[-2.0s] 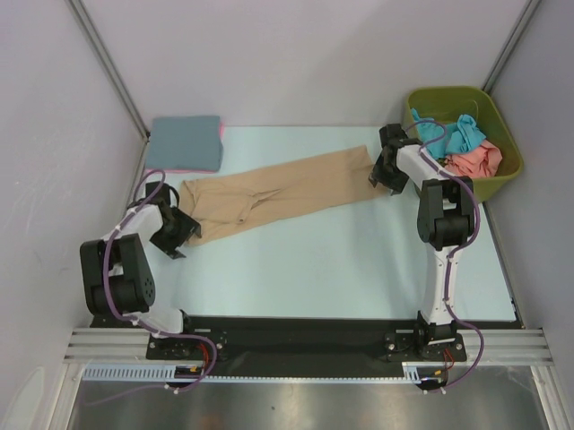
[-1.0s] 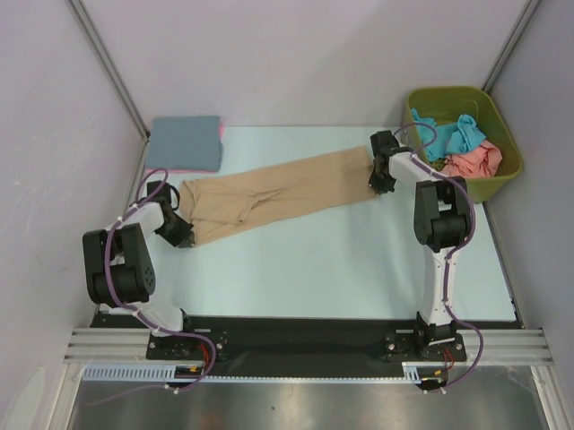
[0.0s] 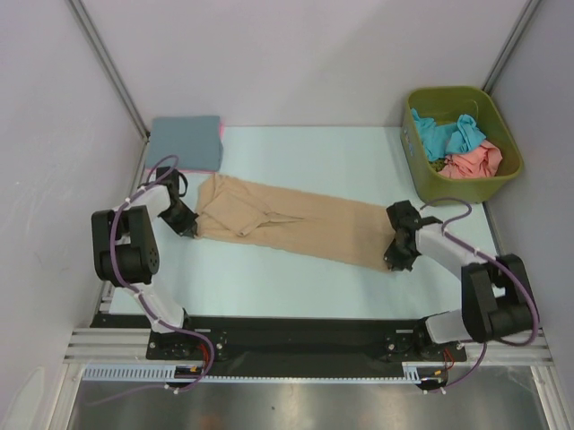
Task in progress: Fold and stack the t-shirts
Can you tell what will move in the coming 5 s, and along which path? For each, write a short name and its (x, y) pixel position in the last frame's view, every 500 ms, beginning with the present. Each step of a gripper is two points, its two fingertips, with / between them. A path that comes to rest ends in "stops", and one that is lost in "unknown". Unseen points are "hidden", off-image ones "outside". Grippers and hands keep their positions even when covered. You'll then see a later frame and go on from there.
tan t-shirt: (294, 223) (293, 236) (293, 236) (293, 236) (293, 236) (293, 236) (293, 236) (307, 229) (326, 215) stops
robot's left gripper: (195, 235)/(195, 235) (182, 220)/(183, 219) (160, 215)/(176, 202) (185, 242)/(198, 228) (185, 240)/(197, 226) (187, 240)/(198, 226) (187, 237)/(198, 223) (188, 236)/(198, 221) (215, 236)/(226, 222) (273, 245)/(290, 237) (321, 271)/(337, 264)
robot's right gripper: (392, 268)/(392, 268) (381, 297)/(381, 297) (362, 260)/(387, 267) (285, 188)/(306, 183) (259, 186)/(270, 180) (249, 182)/(256, 179) (248, 186)/(249, 186) (275, 179)/(275, 179) (313, 147)/(314, 147) (323, 140)/(342, 144) (350, 181)/(373, 187)

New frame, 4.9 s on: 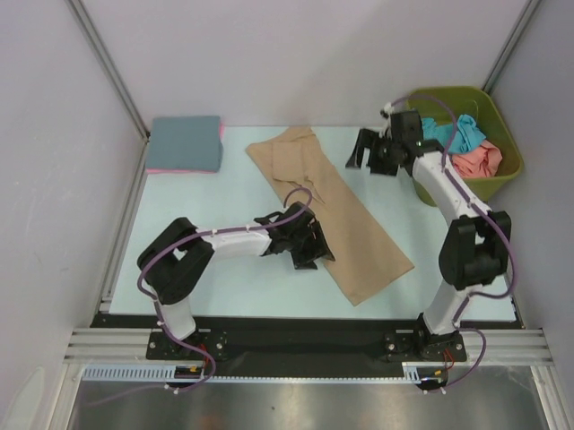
tan t-shirt: (326, 215) (326, 215) (326, 216) (315, 225) (310, 230) stops
robot's left gripper: (318, 267)/(334, 259) (334, 280)/(339, 277) (329, 279)/(329, 279) (284, 295)/(286, 294) (277, 224)/(278, 223) (285, 191)/(285, 191) (287, 193)/(287, 193) (295, 191)/(295, 191) (305, 192)/(305, 192) (299, 185)/(299, 185) (299, 187)/(299, 187)
robot's right gripper: (347, 166)/(370, 172) (357, 202)/(381, 207) (351, 211)/(375, 214) (330, 235)/(354, 236) (334, 237)/(358, 237) (349, 230)/(375, 231) (358, 233)/(383, 236) (359, 234)/(385, 237) (360, 237)/(386, 240) (360, 237)/(386, 240) (359, 241)/(384, 245)

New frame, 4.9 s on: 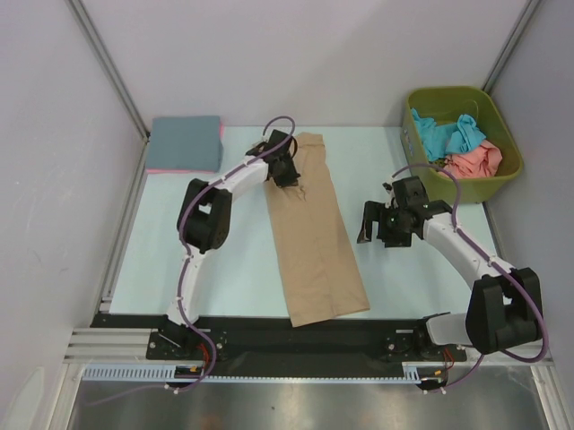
tan t-shirt: (310, 230) (310, 230) (310, 230) (310, 230) (310, 230) (310, 230) (310, 230) (310, 230) (306, 232) (300, 232) (298, 219)
robot's left gripper: (297, 184)/(297, 184) (286, 181)/(299, 178) (279, 285)/(291, 286) (276, 321)/(289, 318) (291, 325)/(303, 317) (293, 326)/(303, 318) (295, 324)/(300, 321) (294, 324)/(295, 322) (290, 323)/(290, 323) (264, 329)/(264, 329) (260, 293)/(260, 293)
robot's right gripper: (359, 241)/(384, 245) (360, 255)/(379, 260) (362, 294)/(374, 299) (361, 301)/(374, 307) (360, 300)/(374, 306) (360, 301)/(374, 306) (361, 301)/(375, 306) (357, 301)/(369, 305) (358, 306)/(358, 306) (338, 323)/(338, 323) (329, 293)/(329, 293)

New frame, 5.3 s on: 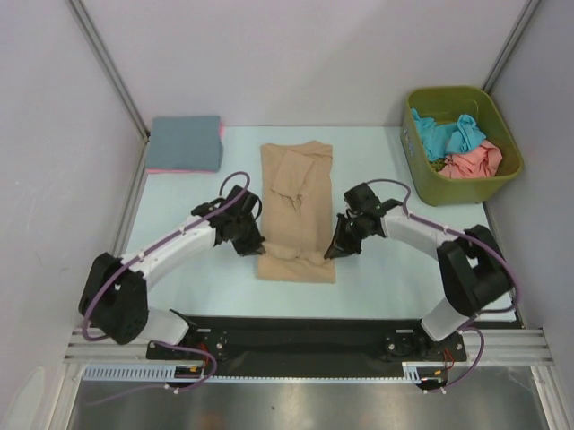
tan t-shirt: (297, 211) (296, 203) (296, 201) stops
robot's left gripper: (263, 251)/(263, 251) (266, 217)/(266, 217) (266, 208)/(266, 208) (266, 205)/(266, 205) (267, 203)/(267, 203) (267, 204)/(267, 204) (262, 203)/(269, 200) (276, 203)/(279, 202) (279, 243)/(279, 243) (277, 247)/(277, 247) (267, 248)/(268, 248)
robot's right gripper: (326, 258)/(326, 258) (320, 223)/(320, 223) (324, 212)/(324, 212) (325, 208)/(325, 208) (328, 208)/(328, 208) (327, 202)/(327, 202) (328, 200)/(331, 202) (330, 209)/(340, 212) (293, 249)/(293, 249) (318, 255)/(318, 255) (344, 244)/(344, 244)

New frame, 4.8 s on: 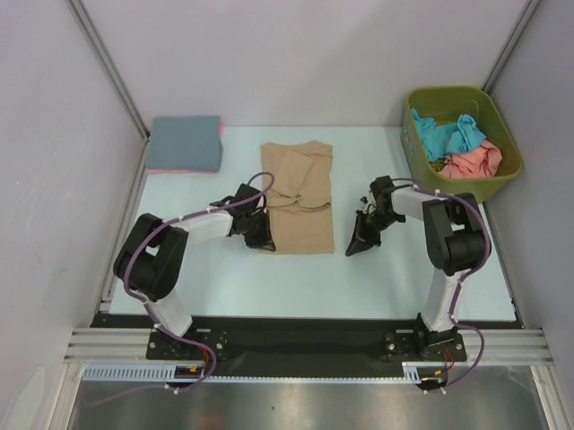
robot's left gripper: (274, 248)/(274, 248) (280, 229)/(281, 229) (291, 214)/(292, 214) (290, 187)/(292, 186) (281, 185)/(282, 184) (269, 220)/(270, 219) (271, 227)/(274, 227) (273, 249)/(273, 249) (249, 265)/(264, 261) (256, 260)/(266, 252) (259, 252)/(264, 247)
robot's right gripper: (347, 254)/(347, 254) (312, 216)/(315, 218) (302, 210)/(309, 213) (301, 181)/(309, 185) (308, 185)/(314, 187) (324, 210)/(326, 211) (307, 221)/(309, 221) (330, 252)/(330, 252) (344, 250)/(355, 257) (327, 248)/(338, 258) (323, 248)/(335, 258)

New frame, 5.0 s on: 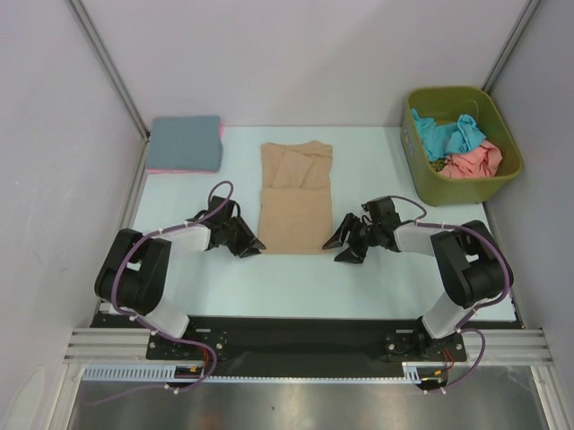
tan t-shirt: (296, 198) (296, 198) (296, 198) (296, 198) (297, 224) (297, 235) (296, 221) (295, 211) (295, 206) stops
robot's left gripper: (259, 252)/(264, 247) (261, 249)/(261, 249) (261, 249)/(261, 249) (260, 249)/(260, 249) (259, 279)/(259, 279) (260, 302)/(260, 302) (254, 246)/(254, 246) (257, 200)/(257, 200) (259, 184)/(259, 184) (260, 181)/(260, 181) (261, 179)/(261, 179)
robot's right gripper: (323, 247)/(335, 258) (323, 245)/(329, 255) (325, 243)/(330, 253) (330, 249)/(330, 249) (336, 278)/(336, 278) (346, 294)/(346, 294) (338, 238)/(338, 238) (330, 195)/(330, 195) (328, 182)/(328, 182) (326, 179)/(326, 179) (327, 175)/(327, 175)

